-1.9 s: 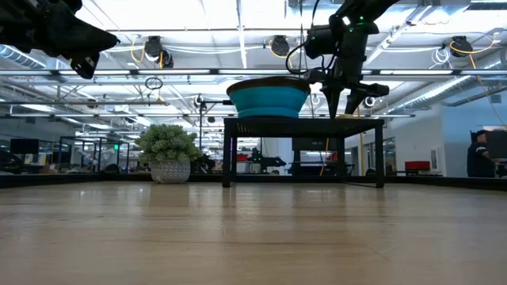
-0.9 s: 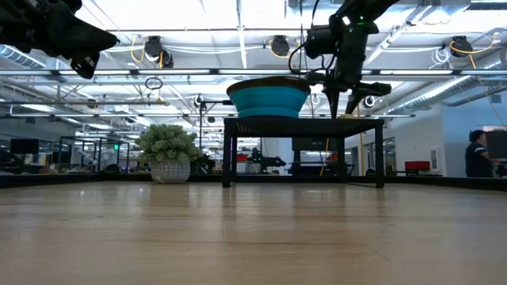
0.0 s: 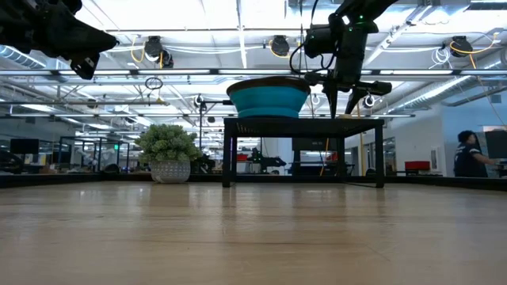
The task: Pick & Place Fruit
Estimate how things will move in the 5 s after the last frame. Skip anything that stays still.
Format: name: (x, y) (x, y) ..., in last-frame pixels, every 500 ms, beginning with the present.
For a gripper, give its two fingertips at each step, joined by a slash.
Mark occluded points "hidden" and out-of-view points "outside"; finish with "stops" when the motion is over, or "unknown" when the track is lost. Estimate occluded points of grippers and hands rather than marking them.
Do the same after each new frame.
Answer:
robot's left gripper: (116, 43)/(115, 42) (116, 43)/(115, 42) (116, 43)/(115, 42) (116, 43)/(115, 42) (116, 43)/(115, 41) (117, 44)/(116, 42) (116, 47)/(115, 45) (117, 46)/(115, 44) (118, 44)/(117, 43) (122, 40)/(121, 39) (121, 29)/(119, 28)
robot's right gripper: (335, 118)/(344, 120) (335, 118)/(344, 120) (336, 118)/(345, 120) (336, 103)/(345, 105) (355, 66)/(359, 67) (358, 28)/(358, 29) (369, 14)/(369, 14) (379, 31)/(379, 31) (403, 17)/(403, 17) (404, 47)/(404, 47) (405, 52)/(405, 52)

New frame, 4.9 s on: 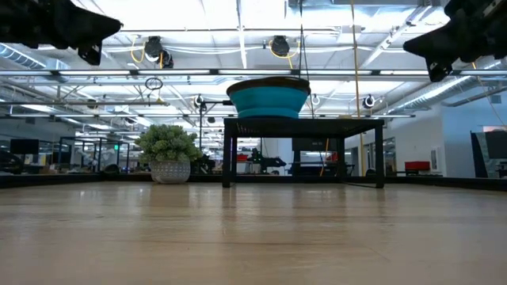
robot's left gripper: (121, 27)/(119, 26) (124, 57)/(123, 56) (130, 71)/(129, 70) (130, 85)/(129, 84) stops
robot's right gripper: (405, 46)/(405, 46) (400, 83)/(400, 83) (397, 89)/(397, 89) (395, 76)/(395, 76) (394, 65)/(394, 65) stops

